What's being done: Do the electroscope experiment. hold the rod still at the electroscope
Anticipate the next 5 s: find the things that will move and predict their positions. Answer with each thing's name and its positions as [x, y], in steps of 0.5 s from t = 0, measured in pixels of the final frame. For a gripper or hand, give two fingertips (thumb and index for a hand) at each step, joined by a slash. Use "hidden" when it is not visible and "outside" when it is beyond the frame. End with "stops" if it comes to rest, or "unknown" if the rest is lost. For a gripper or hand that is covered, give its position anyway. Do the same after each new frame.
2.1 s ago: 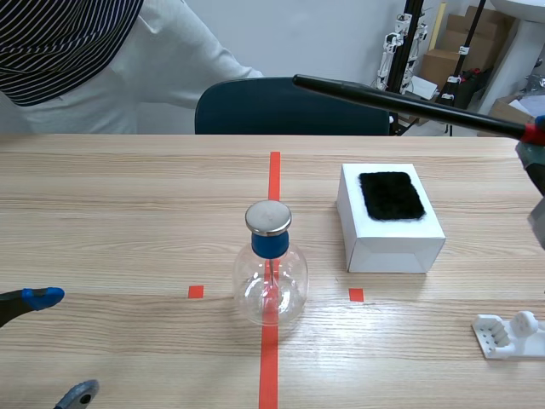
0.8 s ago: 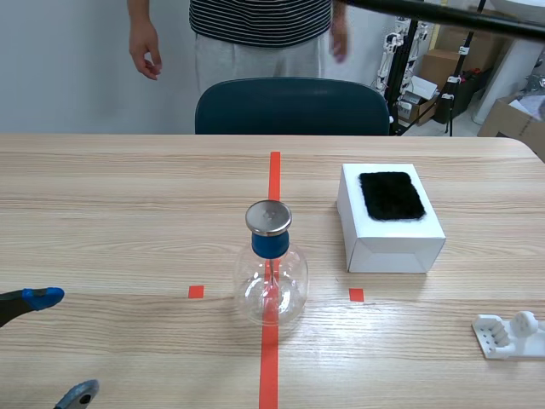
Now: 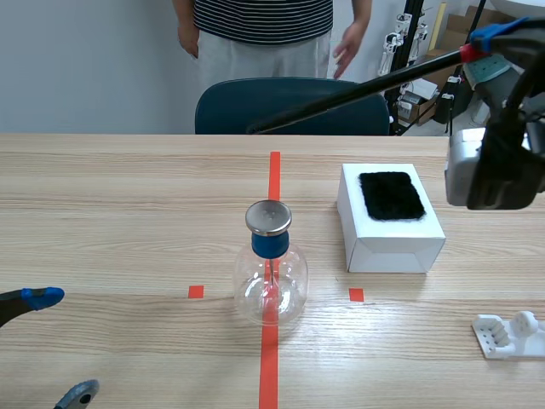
black rod with red tape: [400, 78] [404, 122] [402, 135] [404, 137] [404, 138] [404, 138] [404, 138] [404, 138] [404, 138] [404, 144] [405, 158]
hand on the left: [200, 51]/[197, 58] outside [159, 71]/[160, 82] [199, 121]/[177, 144] [268, 191]/[252, 221] [269, 198]/[256, 227] outside outside [136, 80]/[133, 88] [146, 65]/[139, 70] [150, 33]/[150, 43]
hand on the right: [334, 56]/[335, 78] outside [387, 58]/[390, 78] [323, 46]/[323, 52] [318, 19]/[317, 26] [324, 29]/[323, 37] [339, 49]/[339, 57] [322, 63]/[324, 71] [276, 65]/[278, 71] [270, 62]/[272, 69] [284, 59]/[286, 66]
robot's right gripper: [474, 58]/[477, 44] [461, 103]/[461, 92] [456, 114]/[455, 103] [457, 118]/[456, 108] [457, 118]/[456, 108] [457, 118]/[456, 108] [457, 118]/[456, 108] [457, 118]/[456, 108] [457, 118]/[456, 108] [457, 118]/[456, 108] [477, 134]/[477, 122]

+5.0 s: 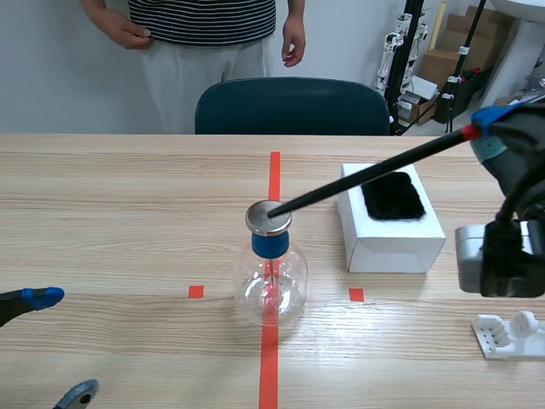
black rod with red tape: [405, 158] [400, 195] [398, 219] [409, 194] [402, 188] stops
hand on the left: [150, 33]/[150, 43] [148, 34]/[148, 45] [144, 36]/[144, 47] [115, 48]/[113, 62] [45, 89]/[35, 104] outside outside outside outside outside outside
hand on the right: [284, 59]/[286, 66] [285, 61]/[287, 68] [285, 64]/[287, 71] [273, 71]/[277, 78] [226, 77]/[231, 83] [160, 71]/[167, 74] [156, 62]/[164, 63] [170, 65]/[177, 65] [183, 67]/[191, 67] [214, 71]/[221, 73] [245, 75]/[250, 79]
robot's right gripper: [477, 134]/[477, 122] [514, 182]/[522, 167] [543, 236]/outside outside stops

